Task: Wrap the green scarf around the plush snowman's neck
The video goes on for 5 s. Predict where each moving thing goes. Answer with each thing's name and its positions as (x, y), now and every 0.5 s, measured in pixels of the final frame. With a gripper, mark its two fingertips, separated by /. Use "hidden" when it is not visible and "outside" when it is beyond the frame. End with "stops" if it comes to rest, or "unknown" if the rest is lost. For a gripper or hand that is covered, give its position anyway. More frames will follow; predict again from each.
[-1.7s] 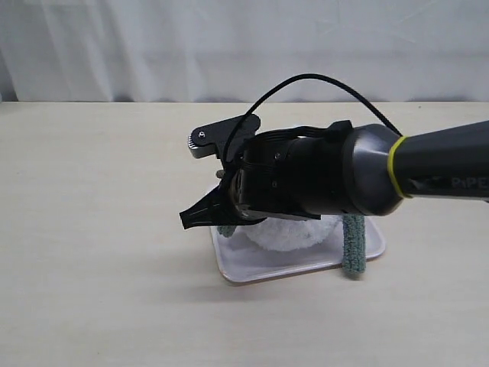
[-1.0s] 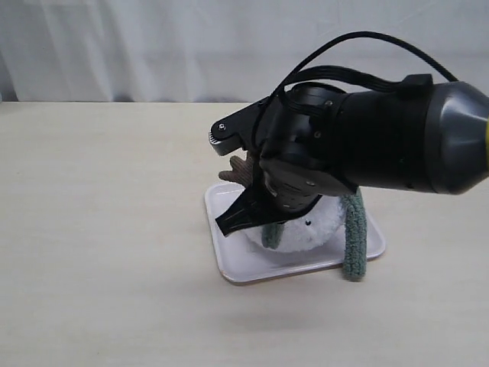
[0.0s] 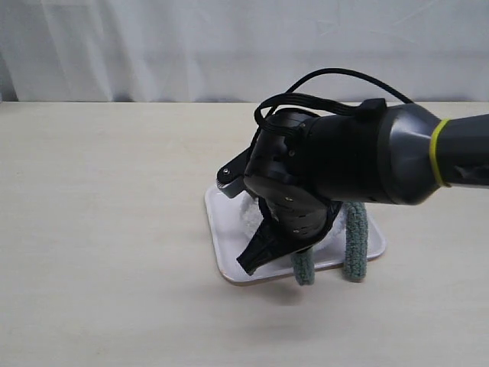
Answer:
robot's right gripper: (300, 237)/(302, 235) (305, 237)/(307, 234) (320, 257)/(328, 239) (266, 203)/(287, 180) (260, 136)/(270, 132) (267, 146)/(269, 144) (265, 162)/(268, 160) (265, 155)/(268, 154) (283, 128)/(287, 127) (367, 173)/(430, 158) (336, 215)/(381, 207)

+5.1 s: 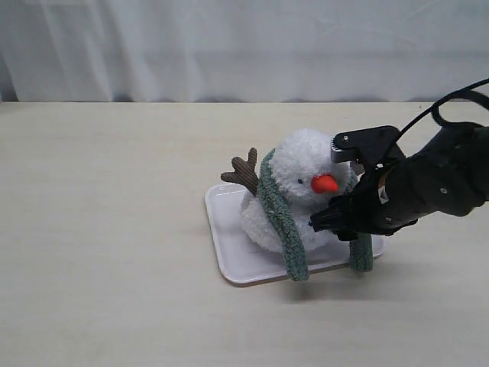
green scarf: (313, 212) (309, 205) (292, 209) (285, 209) (283, 209) (283, 209) (279, 211) (276, 213) (269, 208) (296, 213) (296, 214)
white plush snowman: (297, 192) (294, 189) (287, 193) (286, 192) (286, 192) (286, 192) (282, 194) (281, 194) (274, 197) (278, 201) (279, 202)
white rectangular tray: (292, 226) (290, 222) (285, 225) (284, 226) (284, 226) (284, 226) (284, 226) (282, 226) (278, 230) stops
robot's right gripper: (330, 222)/(371, 214) (349, 207)/(353, 207) (305, 215)/(308, 215) (288, 219)/(300, 223) (257, 231)/(298, 235) (245, 252)/(288, 258) (259, 268)/(274, 269) (258, 269)/(261, 269) (241, 252)/(243, 252) (309, 259)/(312, 258) (318, 257)/(320, 256)

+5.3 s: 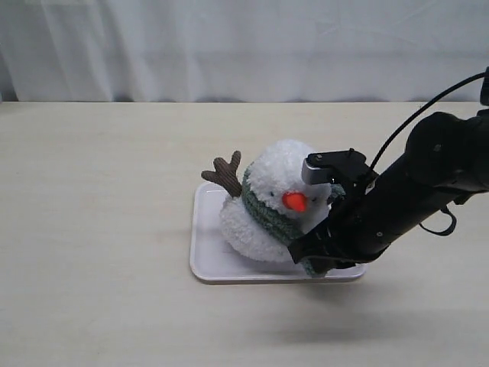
green scarf: (296, 214) (297, 217) (297, 217) (298, 218) (298, 218) (296, 217) (292, 219) (286, 222) (273, 225) (255, 227) (251, 228)
white plush snowman: (279, 202) (279, 203) (277, 200) (277, 200) (277, 200) (276, 199) (275, 200) (274, 202) (269, 205) (257, 206) (255, 206)
white rectangular tray: (277, 231) (277, 231) (277, 231) (277, 231) (277, 231) (277, 231) (277, 231) (277, 231) (272, 233) (260, 239) (255, 241)
robot's right gripper: (314, 262)/(317, 262) (310, 274)/(318, 272) (299, 286)/(337, 276) (334, 242)/(375, 226) (340, 223)/(381, 221) (334, 219)/(343, 219) (340, 211)/(343, 210) (317, 225)/(320, 225) (288, 237)/(291, 238) (258, 240)/(261, 242) (230, 238)/(264, 252)

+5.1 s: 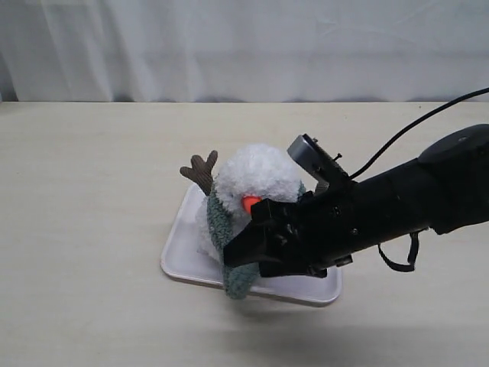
green scarf: (251, 229) (261, 233) stops
robot's right gripper: (225, 254)/(259, 268) (218, 304)/(248, 308) (225, 261)/(234, 251) (333, 136)/(335, 134) outside outside outside outside outside outside outside

